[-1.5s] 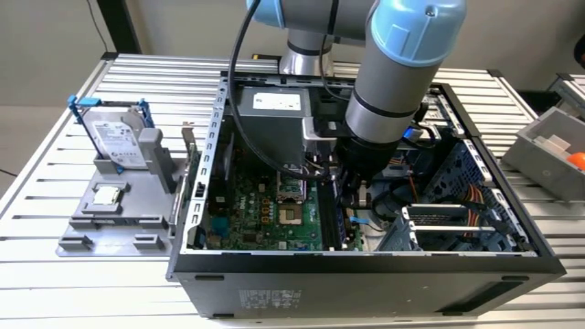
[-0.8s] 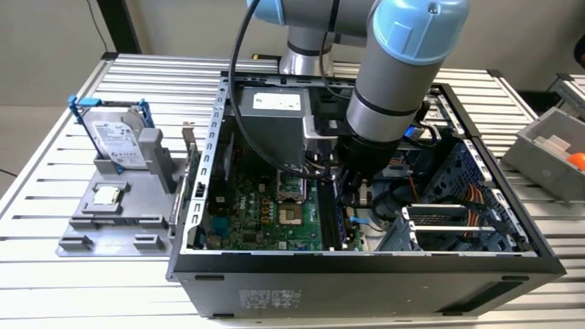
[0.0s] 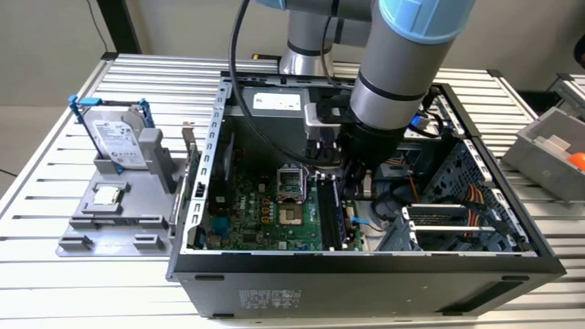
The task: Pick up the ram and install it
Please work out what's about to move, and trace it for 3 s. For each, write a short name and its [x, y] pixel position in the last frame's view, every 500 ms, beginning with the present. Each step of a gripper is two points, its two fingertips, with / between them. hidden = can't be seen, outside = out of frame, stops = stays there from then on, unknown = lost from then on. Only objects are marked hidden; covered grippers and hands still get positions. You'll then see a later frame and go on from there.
gripper: [345, 197]/[345, 197] [345, 195]/[345, 195] [346, 192]/[346, 192] [347, 189]/[347, 189] [348, 185]/[348, 185] stops

